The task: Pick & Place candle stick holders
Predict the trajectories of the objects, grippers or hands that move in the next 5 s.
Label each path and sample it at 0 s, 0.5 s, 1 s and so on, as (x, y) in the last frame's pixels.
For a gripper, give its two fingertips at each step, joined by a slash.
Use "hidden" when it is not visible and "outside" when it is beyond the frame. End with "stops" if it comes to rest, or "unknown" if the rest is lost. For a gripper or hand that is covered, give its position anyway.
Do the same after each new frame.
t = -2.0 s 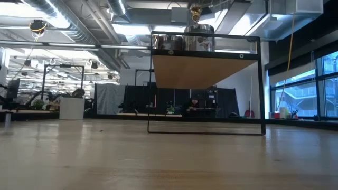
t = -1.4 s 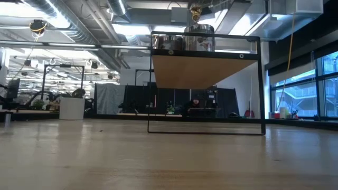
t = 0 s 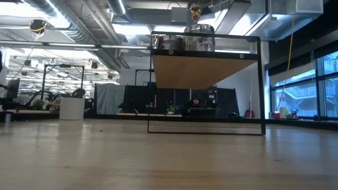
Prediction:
gold candlestick holder: hidden hidden (207, 5) (207, 11) (208, 14) (208, 19) (207, 24) (205, 27) stops
robot's left gripper: outside outside outside outside (208, 2)/(208, 2) (206, 7)/(207, 7) (207, 18)/(208, 17) (205, 21)/(205, 21) (206, 22)/(206, 22) (204, 24)/(206, 24) (203, 25)/(207, 23)

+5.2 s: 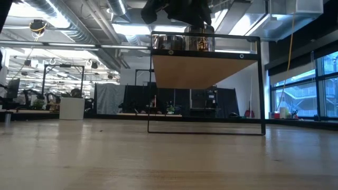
robot's left gripper: (203, 25)/(209, 23) (203, 26)/(210, 23) (198, 31)/(205, 29) (198, 28)/(206, 26) (195, 28)/(210, 22) (184, 13)/(203, 4) outside outside outside outside outside

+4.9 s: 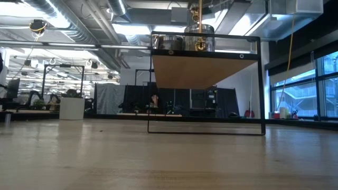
robot's left gripper: outside outside (110, 12)/outside (96, 16)/(88, 1) (88, 17)/(78, 2) (90, 31)/(81, 16) (89, 48)/(82, 33) stops
robot's right gripper: outside outside outside outside outside outside outside outside (296, 7)/(276, 27) (276, 36)/(264, 51) (281, 35)/(266, 51)

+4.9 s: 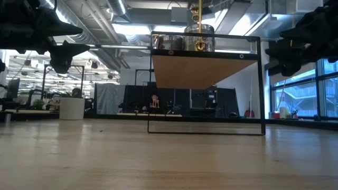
robot's right gripper: (279, 35)/(265, 52) (283, 34)/(267, 51) (283, 34)/(267, 51) (283, 34)/(267, 51) (278, 38)/(268, 49) (274, 43)/(273, 43) stops

